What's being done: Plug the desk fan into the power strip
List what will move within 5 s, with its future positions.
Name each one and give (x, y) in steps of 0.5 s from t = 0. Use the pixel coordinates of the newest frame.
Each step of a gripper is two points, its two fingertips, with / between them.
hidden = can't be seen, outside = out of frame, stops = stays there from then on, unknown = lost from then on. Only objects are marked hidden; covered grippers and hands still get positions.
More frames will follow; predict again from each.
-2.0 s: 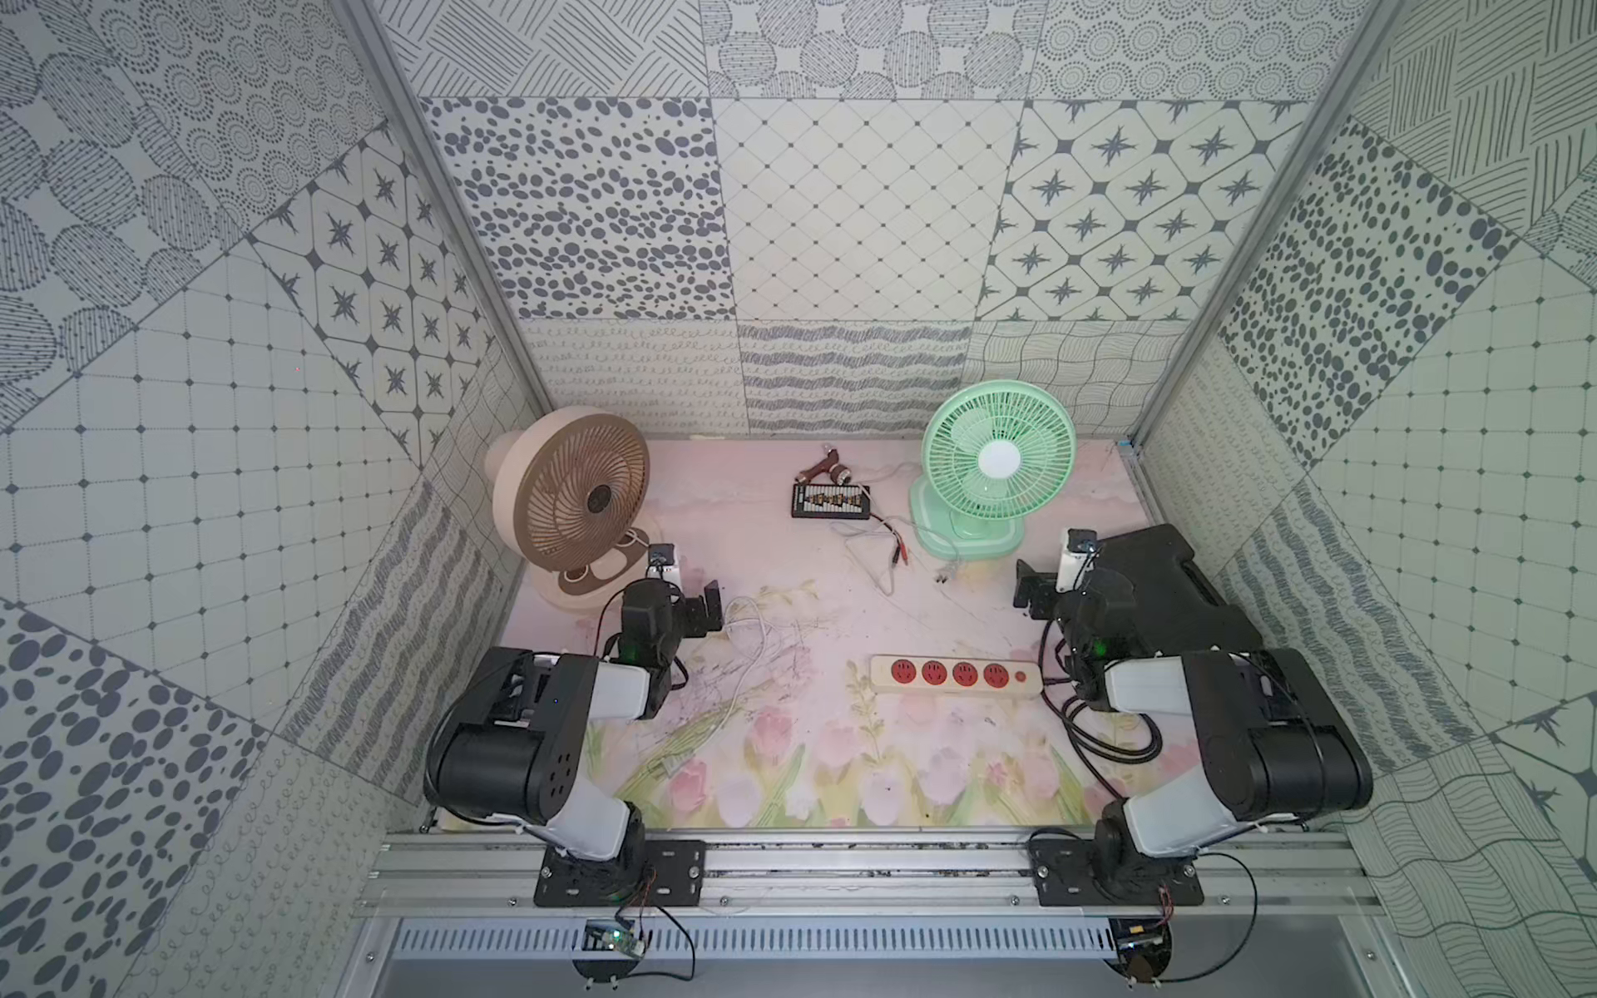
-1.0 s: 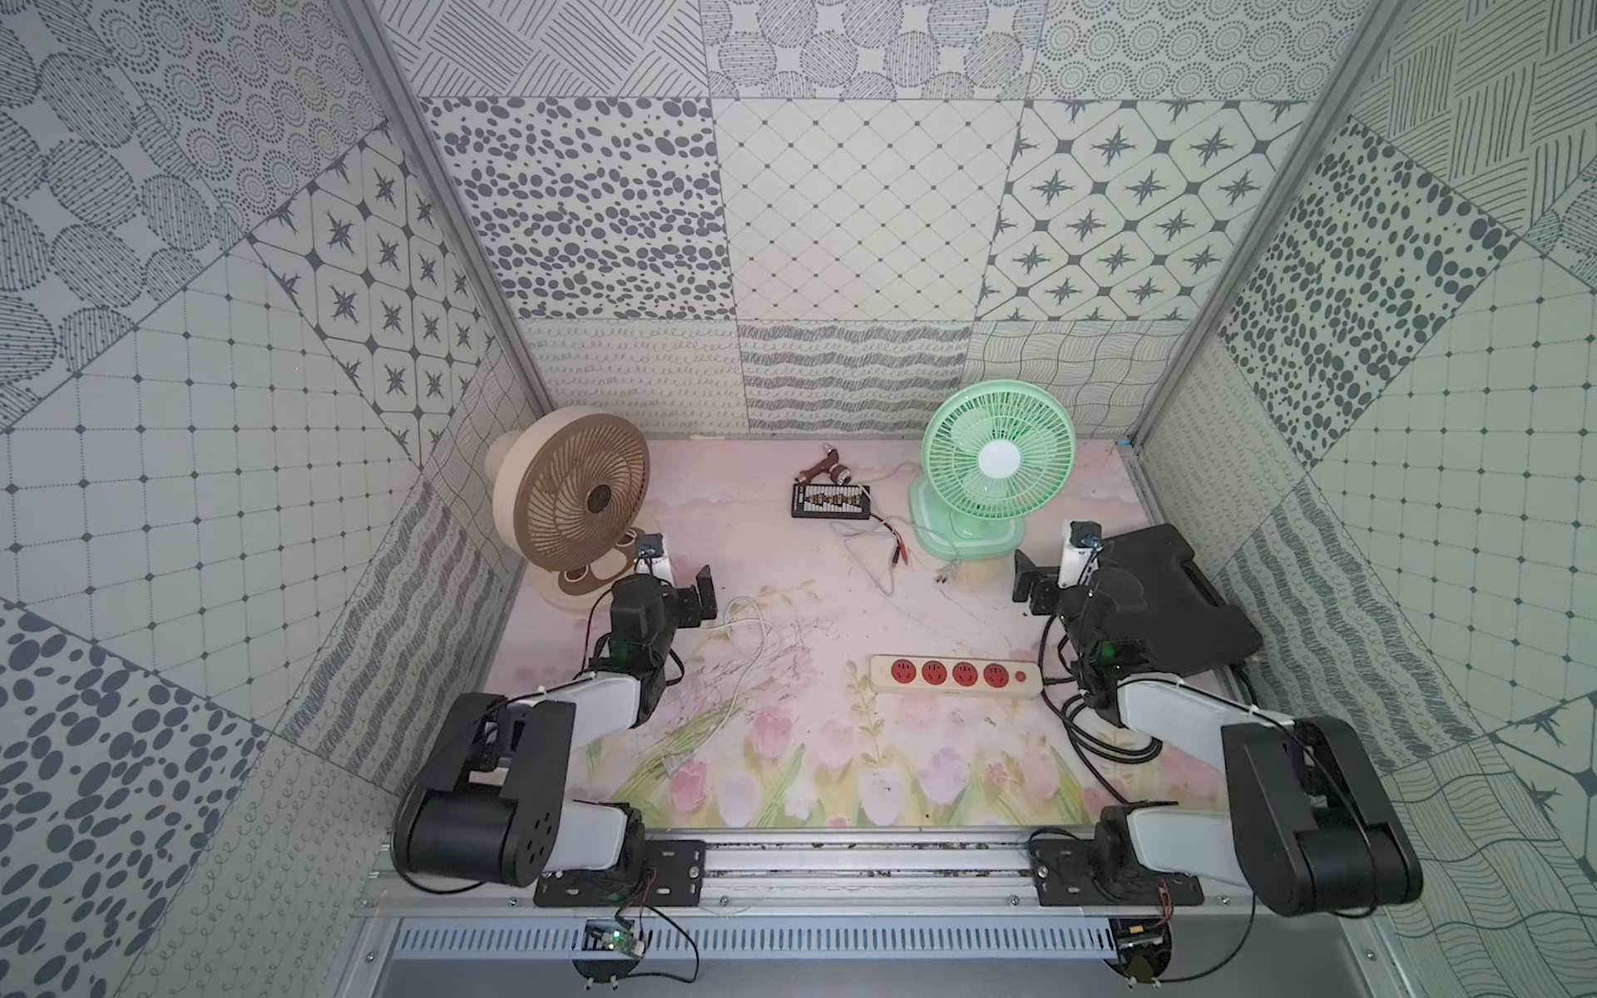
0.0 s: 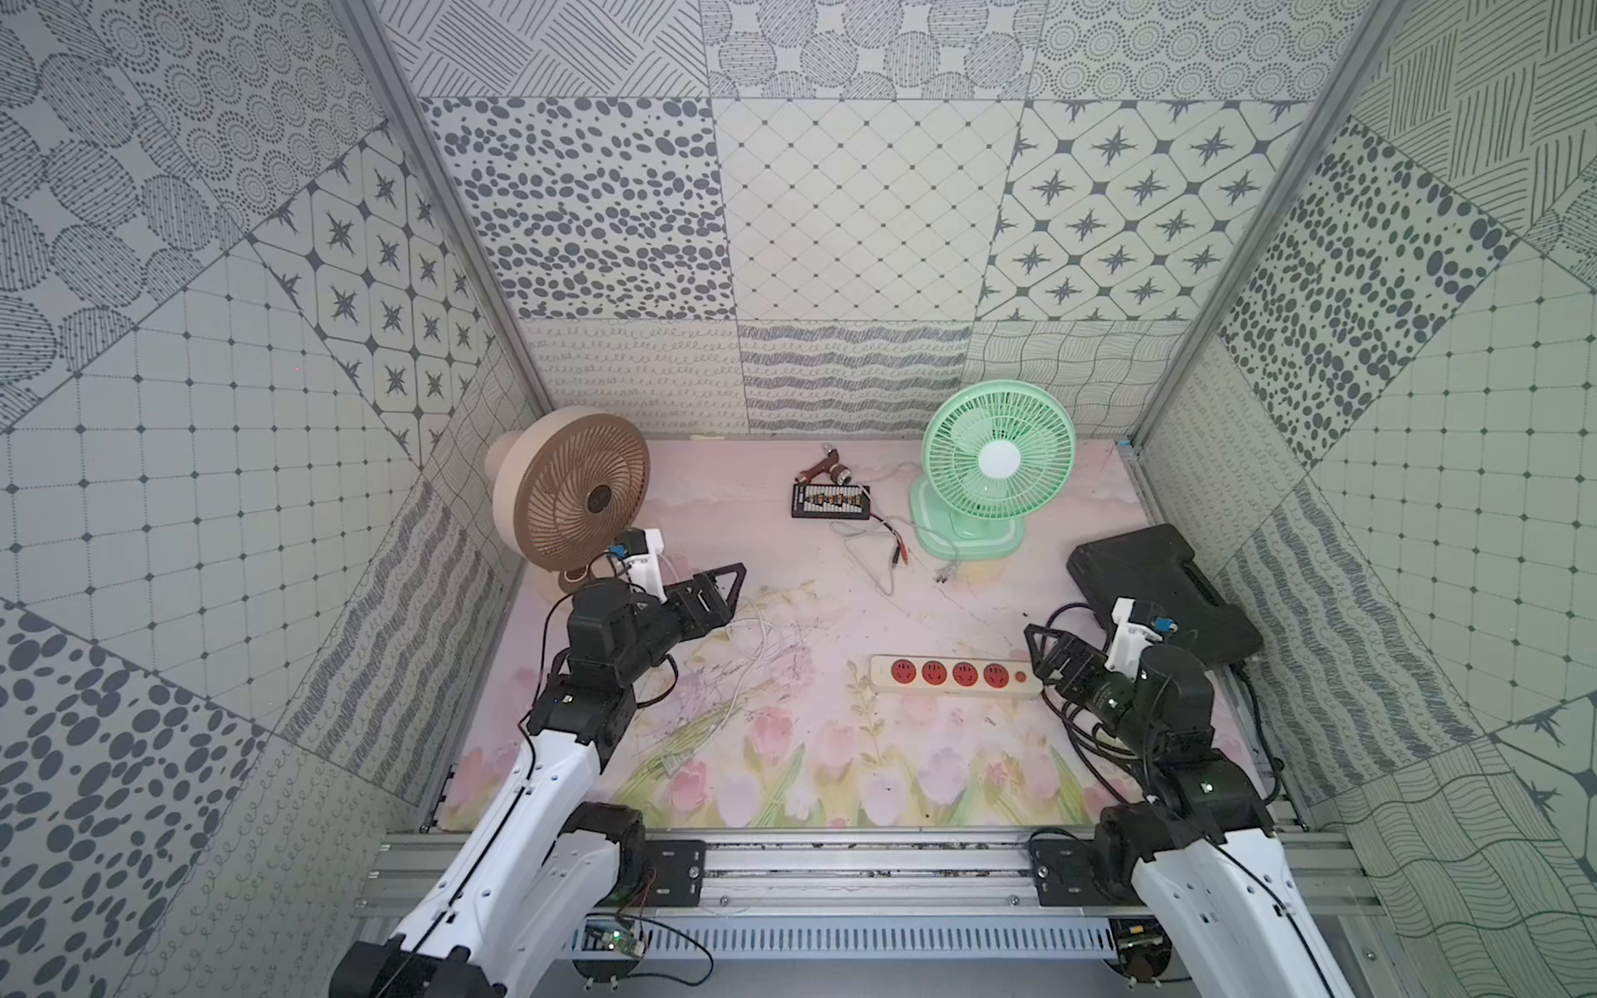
cream power strip with red sockets: (956, 674) (956, 674) (911, 667) (869, 662) stops
robot's left gripper: (700, 583)/(742, 569) (704, 632)/(740, 605) (699, 632)/(734, 603) (694, 635)/(730, 604) (716, 637)/(761, 607) (729, 682)/(763, 670) (731, 689)/(755, 683) (742, 682)/(750, 681) (742, 674)/(745, 674) (748, 612)/(751, 611) (775, 590)/(779, 589)
robot's right gripper: (1027, 629)/(1069, 654) (1007, 659)/(1052, 691) (949, 672)/(996, 692) (901, 680)/(948, 692) (915, 611)/(953, 628) (942, 610)/(982, 619) (928, 627)/(975, 623) (923, 629)/(971, 619) (921, 628)/(969, 617) (907, 641)/(947, 624) (845, 666)/(881, 639)

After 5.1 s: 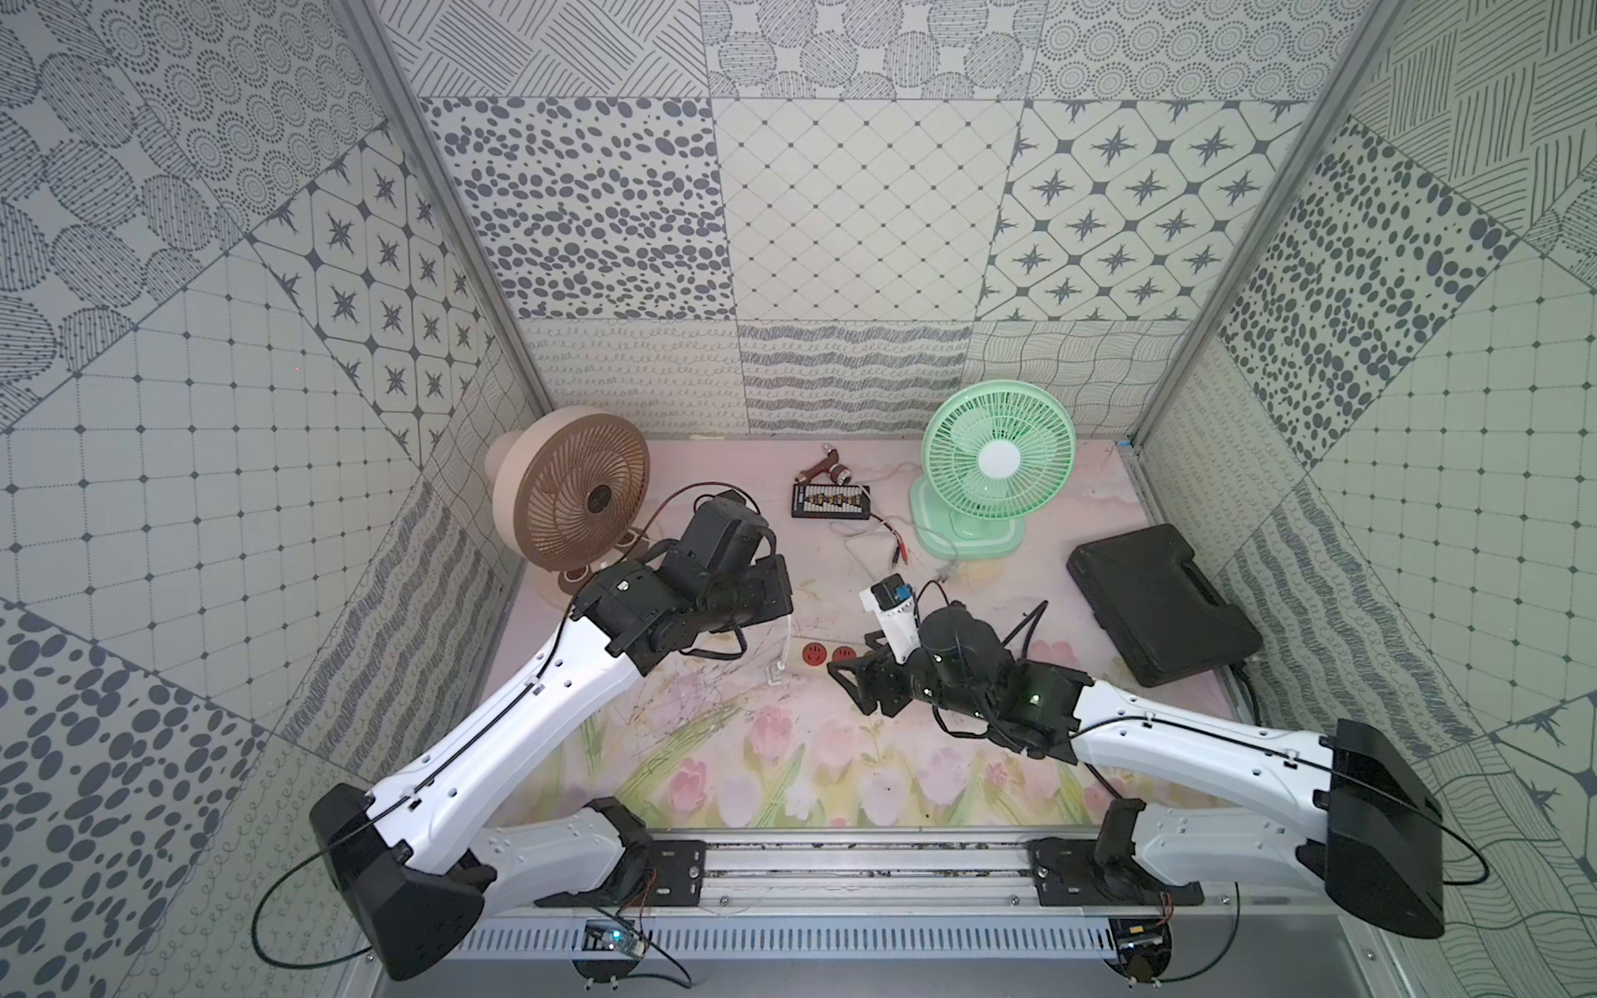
white plug of beige fan: (781, 664) (815, 651) (821, 648) (827, 641) (861, 600) (882, 570) (883, 587) (885, 591) (874, 597) (851, 611) (842, 595)
robot's left gripper: (784, 589)/(787, 588) (811, 581)/(814, 580) (816, 583)/(819, 582) (807, 590)/(831, 579) (766, 625)/(819, 606) (768, 692)/(821, 672) (803, 679)/(848, 653) (807, 619)/(846, 591) (768, 602)/(816, 575) (740, 637)/(791, 617) (731, 628)/(784, 611)
robot's right gripper: (829, 666)/(866, 639) (801, 663)/(835, 647) (799, 662)/(822, 653) (807, 656)/(815, 652) (869, 593)/(878, 592) (874, 573)/(881, 571) (878, 591)/(886, 588) (880, 592)/(887, 589) (864, 601)/(872, 597) (841, 610)/(848, 604) (833, 587)/(839, 580)

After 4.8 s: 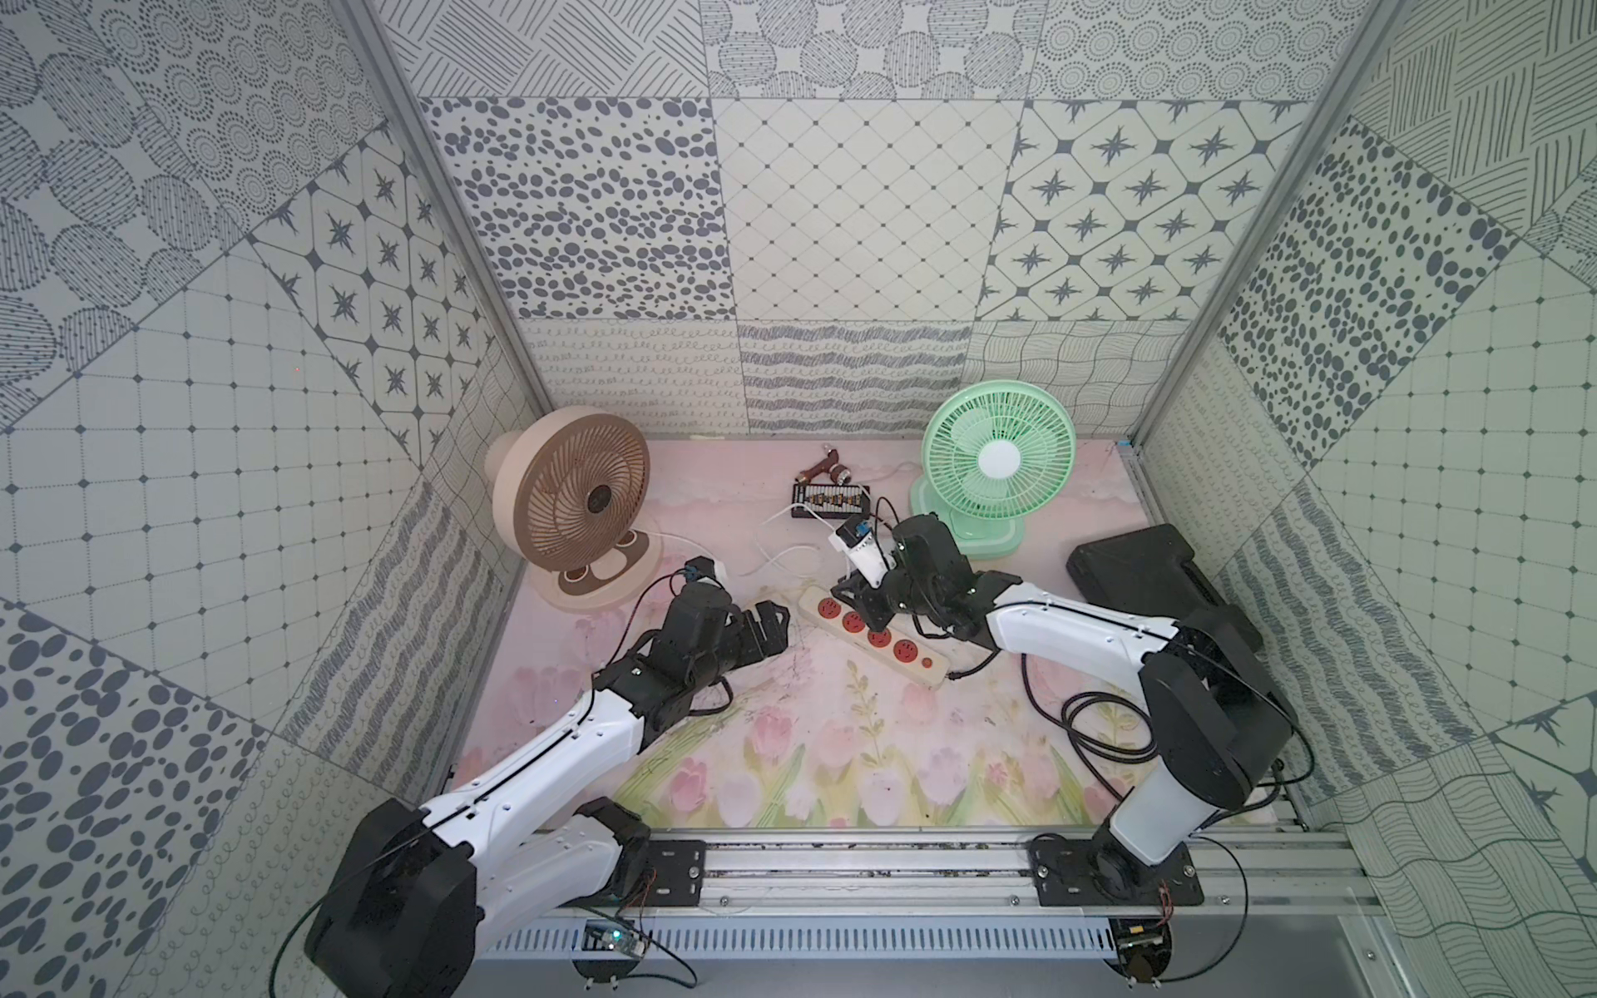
white plug of beige fan: (841, 594) (843, 599) (856, 614) stops
robot's right gripper: (833, 592)/(839, 586) (838, 597)/(843, 591) (852, 613)/(857, 607) (852, 611)/(857, 605) (852, 613)/(856, 605) (849, 615)/(854, 608) (847, 620)/(853, 613) (850, 623)/(856, 616) (861, 647)/(882, 629) (885, 666)/(929, 638) (893, 679)/(934, 660)

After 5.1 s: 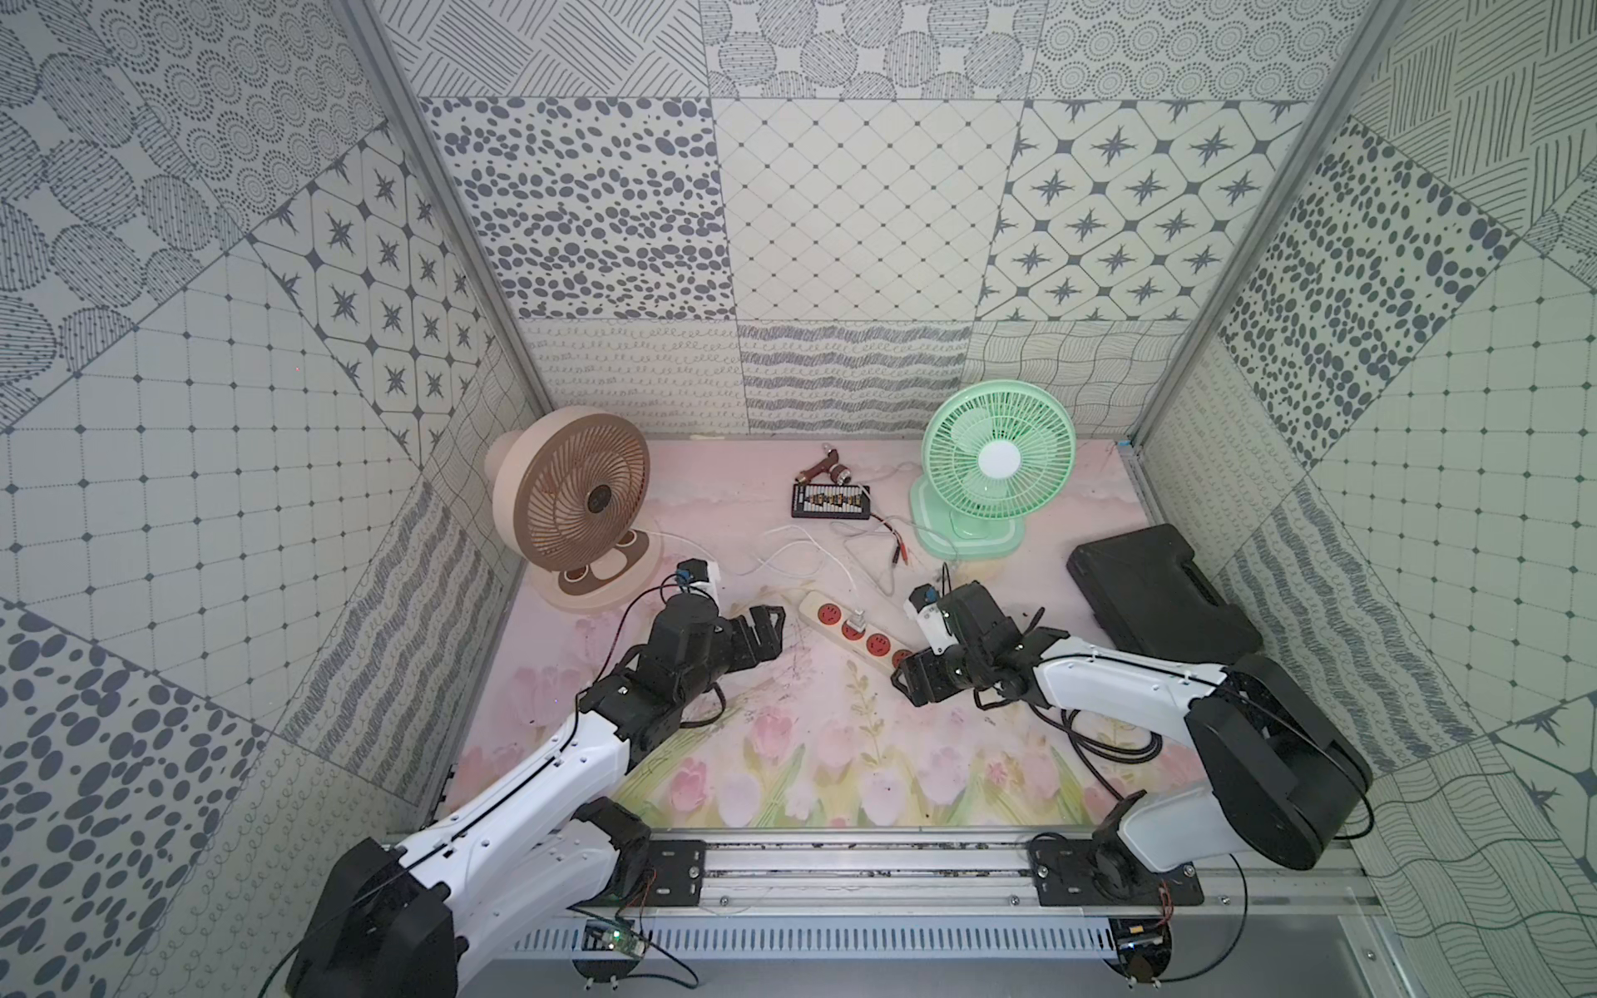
cream power strip with red sockets: (873, 641) (843, 654) (823, 652) (808, 650) stops
white plug of beige fan: (858, 624) (836, 631) (814, 627) (797, 623) (786, 621) (786, 621) hidden (786, 621) (786, 621) hidden hidden
robot's left gripper: (728, 626)/(782, 612) (729, 625)/(782, 612) (727, 625)/(781, 612) (724, 621)/(777, 608) (722, 622)/(775, 610) (739, 618)/(794, 614) (795, 583)/(853, 580) (871, 577)/(921, 569) (925, 575)/(958, 570) (943, 568)/(976, 572) (935, 569)/(968, 582)
robot's right gripper: (892, 682)/(930, 665) (849, 703)/(881, 687) (809, 688)/(838, 673) (796, 682)/(838, 658) (866, 604)/(919, 589) (948, 620)/(1005, 615) (983, 601)/(1044, 605) stops

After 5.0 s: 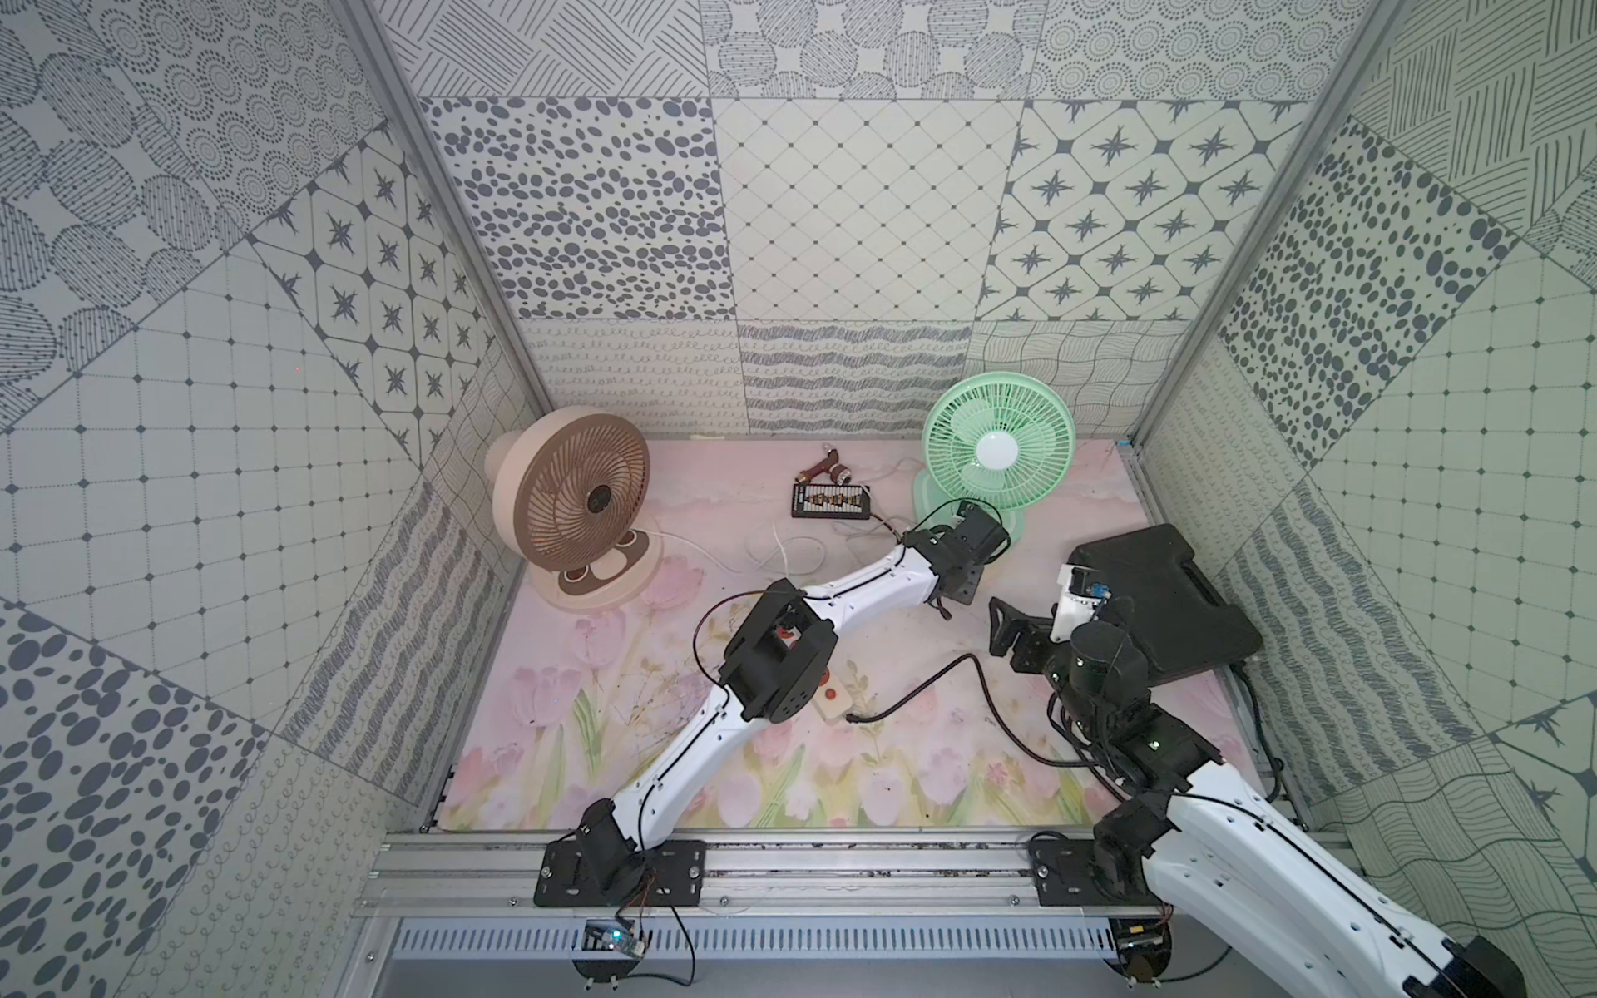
robot's left gripper: (935, 569)/(968, 582) (939, 573)/(961, 584) (934, 580)/(949, 587) (897, 607)/(910, 613) (866, 614)/(894, 623) (833, 607)/(870, 617) (784, 627)/(826, 639) (775, 622)/(818, 633) stops
robot's right gripper: (994, 600)/(1054, 607) (992, 600)/(1052, 607) (991, 601)/(1050, 607) (987, 603)/(1045, 609) (972, 611)/(1028, 615) (930, 600)/(977, 606) (900, 583)/(929, 611) (908, 600)/(924, 620) (895, 610)/(911, 630) (889, 613)/(900, 626) (884, 607)/(889, 615)

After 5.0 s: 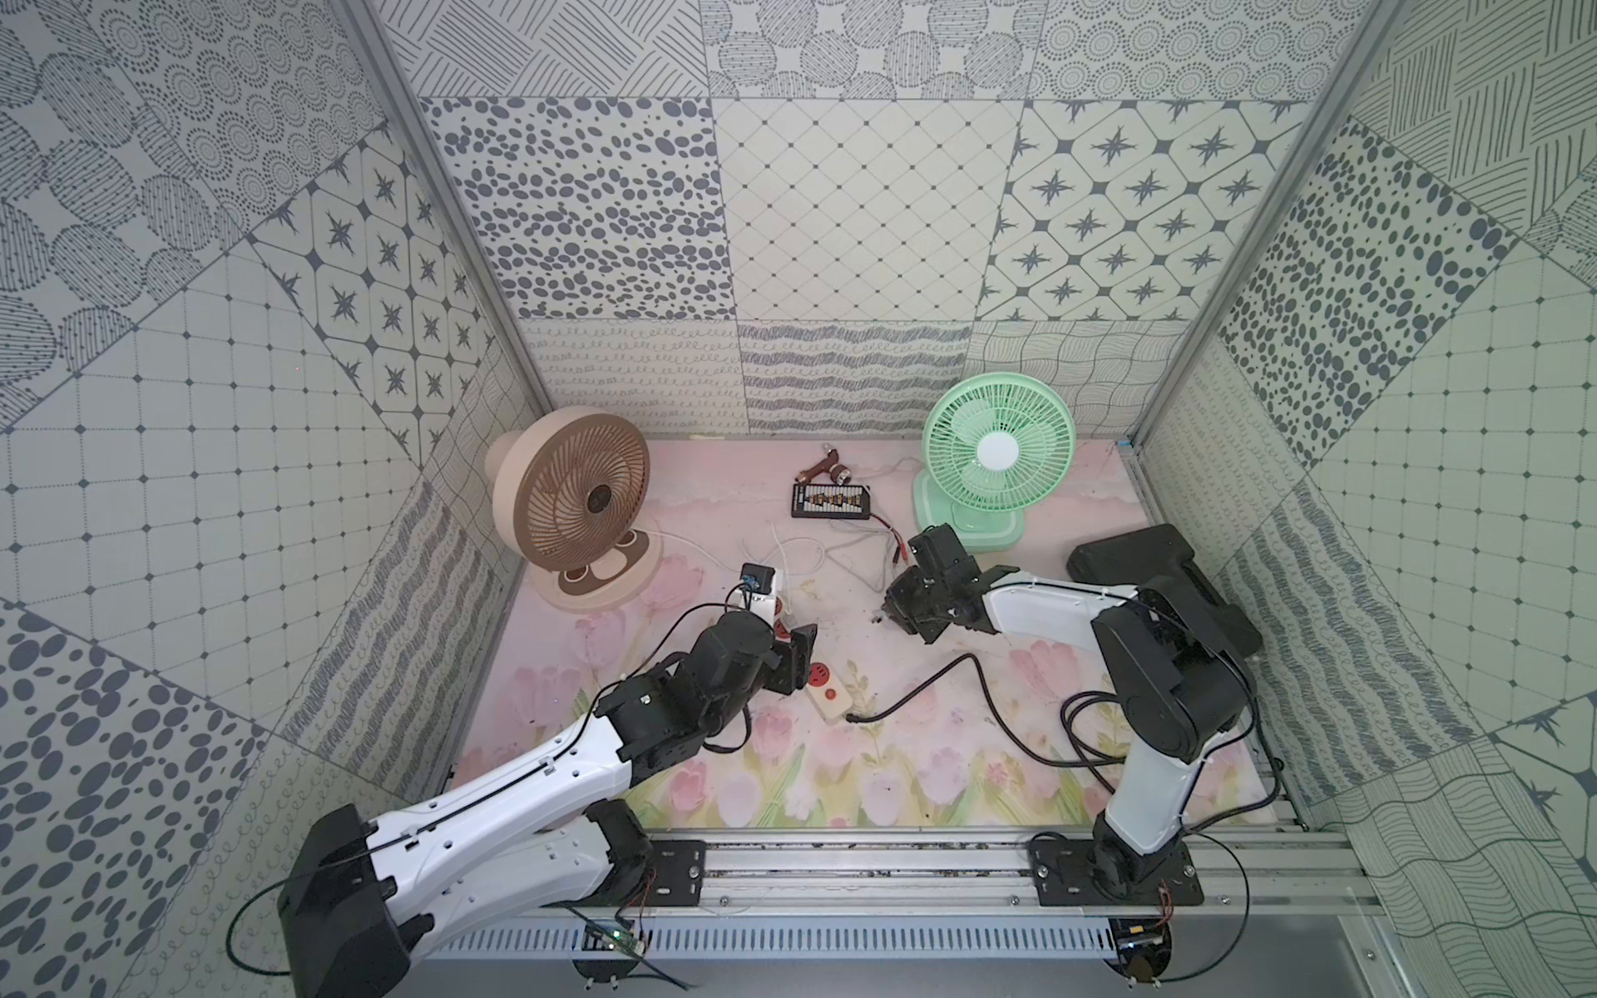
white plug of green fan: (888, 611) (877, 594) (896, 602) (904, 612) (908, 619) (901, 627) (890, 632) (888, 633) (888, 631) (886, 631) (908, 584)
robot's left gripper: (768, 617)/(814, 628) (762, 620)/(815, 632) (788, 589)/(851, 596) (859, 561)/(902, 545) (887, 550)/(897, 544) (900, 531)/(902, 529) (914, 540)/(917, 539) (915, 544)/(918, 543) (907, 547)/(910, 546) (901, 522)/(934, 512) (907, 490)/(944, 477)
robot's right gripper: (884, 606)/(889, 614) (869, 582)/(876, 586) (888, 595)/(894, 595) (895, 603)/(901, 602) (904, 613)/(910, 611) (892, 619)/(899, 616) (882, 625)/(890, 622) (880, 631)/(891, 628) (880, 631)/(888, 630) (878, 628)/(886, 627) (908, 575)/(912, 578)

